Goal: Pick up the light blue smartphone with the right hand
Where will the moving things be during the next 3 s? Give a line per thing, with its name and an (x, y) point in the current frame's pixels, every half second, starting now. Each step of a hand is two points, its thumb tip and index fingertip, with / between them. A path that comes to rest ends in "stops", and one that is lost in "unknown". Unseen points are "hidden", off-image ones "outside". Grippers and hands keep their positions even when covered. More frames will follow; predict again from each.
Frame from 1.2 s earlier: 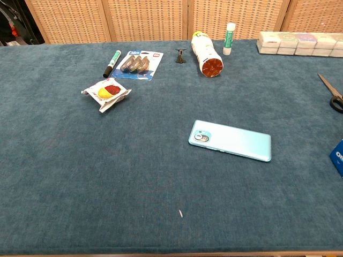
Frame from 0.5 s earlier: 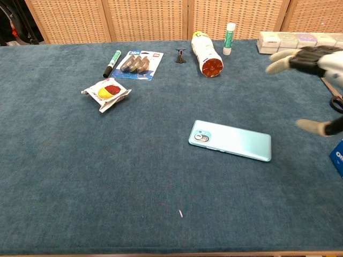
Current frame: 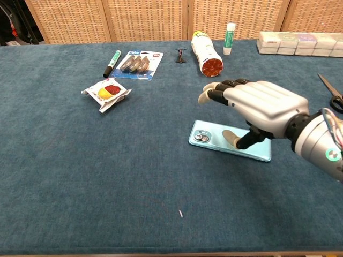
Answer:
light blue smartphone: (230, 141) (230, 141) (230, 141) (232, 134) (234, 119) (235, 113) (236, 113)
five-fingered robot hand: (224, 132)/(199, 101) (226, 152)/(203, 119) (228, 157)/(208, 122) (232, 146)/(213, 121) (237, 119)/(221, 105) (250, 112)/(232, 82) (269, 118)/(245, 60)

